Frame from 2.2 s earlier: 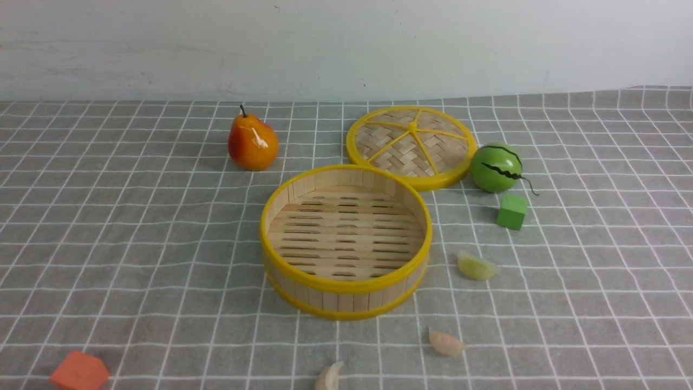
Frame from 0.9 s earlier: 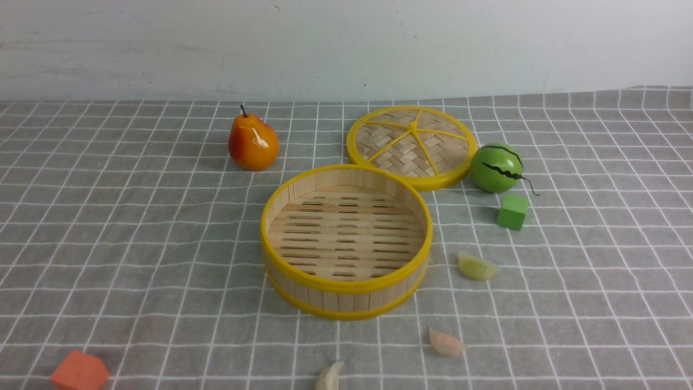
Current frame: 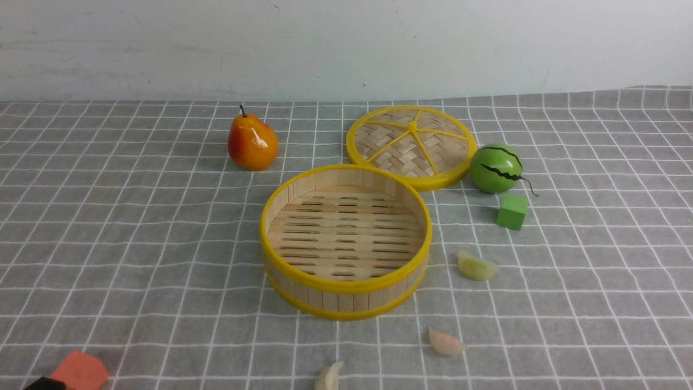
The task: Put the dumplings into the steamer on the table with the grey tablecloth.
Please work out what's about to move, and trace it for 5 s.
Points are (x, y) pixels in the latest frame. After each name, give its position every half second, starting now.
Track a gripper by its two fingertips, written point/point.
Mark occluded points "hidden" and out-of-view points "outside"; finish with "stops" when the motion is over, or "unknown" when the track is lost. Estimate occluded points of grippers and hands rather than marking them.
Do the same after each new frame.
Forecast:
white dumpling: (329, 377) (329, 377) (329, 377) (328, 356) (324, 305) (321, 253) (320, 224) (324, 229) stops
pink dumpling: (446, 343) (446, 343) (446, 343) (446, 343) (446, 343) (446, 343) (446, 343) (446, 343) hidden hidden (376, 219)
robot's left gripper: outside (62, 316)/(62, 316) (191, 346)/(191, 346) (307, 371)/outside (316, 377)/(333, 383) (324, 200)/(341, 203) (311, 224)/(331, 228) (272, 141)/(308, 146) (175, 169)/(204, 172) (81, 278)/(111, 281) (48, 271)/(81, 273)
robot's right gripper: outside outside (606, 323)/(607, 323) (576, 340)/(577, 339) (576, 339)/(578, 338) (568, 336)/(570, 334) (525, 313)/(528, 311) (457, 361)/(474, 335) (430, 346)/(441, 324) (439, 337)/(445, 324) (355, 211)/(367, 204)

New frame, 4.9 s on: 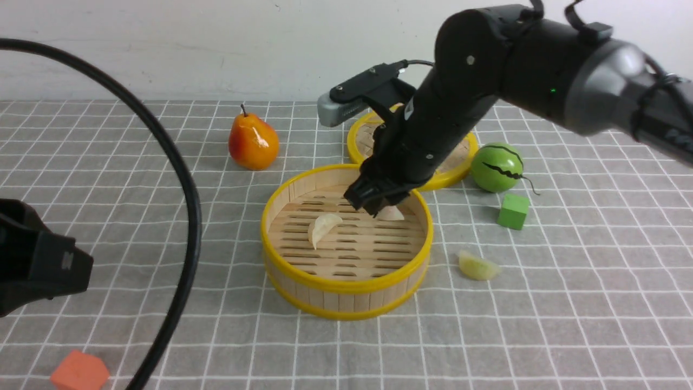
pink dumpling: (388, 211) (355, 238) (356, 244) stops
green dumpling: (476, 266) (476, 266) (476, 266) (478, 268) (476, 230) (448, 210) (404, 221) (378, 227) stops
robot's left gripper: (48, 271)/(80, 273) (46, 271)/(82, 273) (41, 268)/(77, 270) (43, 268)/(79, 270) (44, 269)/(80, 272) (48, 265)/(83, 269) outside/(36, 300) outside/(20, 377) (3, 347)/(28, 350) stops
robot's right gripper: (367, 208)/(379, 200) (339, 245)/(360, 232) (428, 189)/(458, 169) (468, 264)/(488, 244) (480, 264)/(490, 253) (378, 199)/(391, 191) (365, 238)/(389, 219) (393, 136)/(410, 126) (455, 177)/(456, 177) (560, 220)/(561, 220) (635, 245)/(635, 245)

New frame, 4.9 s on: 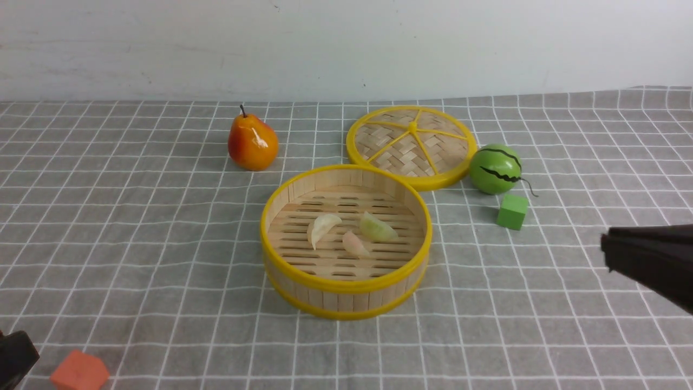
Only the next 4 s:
robot's left gripper: (3, 347)/(28, 350) (3, 347)/(28, 350) (3, 348)/(28, 350) (3, 348)/(28, 351) (3, 356)/(29, 359) (28, 341)/(31, 341) outside outside outside
robot's right gripper: (607, 246)/(607, 246) outside outside outside stops

